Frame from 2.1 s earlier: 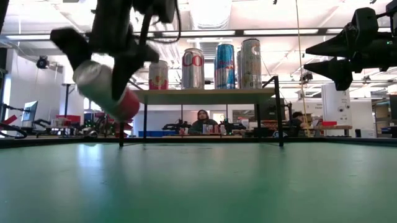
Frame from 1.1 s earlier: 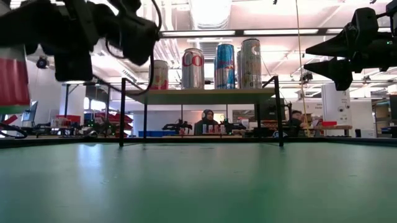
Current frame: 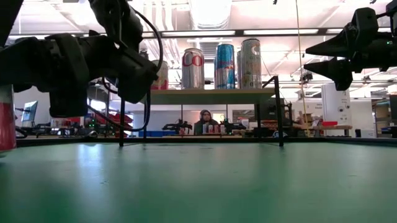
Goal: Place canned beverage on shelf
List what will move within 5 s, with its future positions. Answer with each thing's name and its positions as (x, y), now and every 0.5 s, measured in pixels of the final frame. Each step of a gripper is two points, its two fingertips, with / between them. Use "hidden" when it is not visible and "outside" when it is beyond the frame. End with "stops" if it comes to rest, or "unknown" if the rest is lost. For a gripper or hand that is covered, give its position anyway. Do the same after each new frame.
white and pink Spindrift can: (4, 105) (10, 105) (13, 104) (13, 103) (13, 103) (13, 103) (10, 104) (22, 105) (57, 108) (70, 109) (74, 108)
robot's left gripper: outside outside (26, 74)/(62, 89) outside/(59, 54) outside/(32, 50) outside/(28, 79) outside/(16, 107) outside/(37, 102) (49, 107)/(56, 104) (74, 107)/(55, 106) (86, 106)/(57, 107)

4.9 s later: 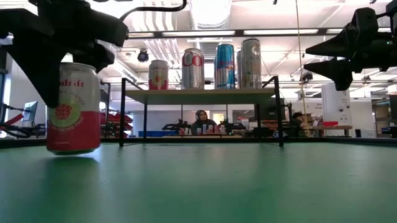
white and pink Spindrift can: (74, 108) (77, 108) (79, 110) (80, 110) (85, 110) (86, 111) (87, 111) (87, 111) (88, 111) (88, 111) (91, 112)
robot's left gripper: (84, 107)/(56, 107) (91, 106)/(57, 106) (91, 112)/(58, 112) (92, 107)/(63, 103) (77, 108)/(82, 103) (65, 95)/(103, 83) (56, 90)/(123, 88) (60, 103)/(118, 104) (70, 112)/(113, 113) (66, 112)/(115, 113) (69, 123)/(121, 121)

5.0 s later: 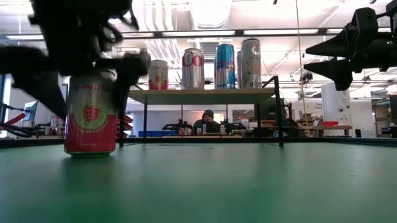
white and pink Spindrift can: (91, 112) (92, 112) (93, 111) (102, 97) (120, 61) (138, 43) (148, 51) (152, 62) (153, 67) stops
robot's left gripper: (69, 123)/(121, 121) (68, 122)/(122, 120) (71, 121)/(124, 119) (82, 119)/(120, 118) (108, 71)/(140, 66) (130, 44)/(153, 41) (143, 54)/(164, 53) (144, 64)/(164, 63) (145, 71)/(165, 70) (145, 73)/(165, 72) (142, 78)/(164, 77)

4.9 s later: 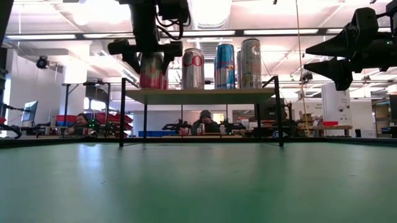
robot's left gripper: (143, 77)/(164, 76) (140, 75)/(165, 74) (137, 70)/(167, 67) (109, 60)/(136, 48) (118, 63)/(123, 43) (119, 47)/(109, 30) (124, 52)/(108, 36) (121, 52)/(106, 39) (122, 55)/(113, 43) (122, 59)/(116, 46) (114, 41)/(106, 25)

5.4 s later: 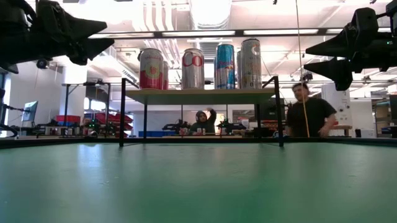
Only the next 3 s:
robot's left gripper: (113, 40)/(106, 25) (116, 45)/(109, 31) (119, 51)/(112, 37) (121, 56)/(115, 43) (122, 60)/(116, 47) (123, 63)/(117, 50) (124, 67)/(118, 54)

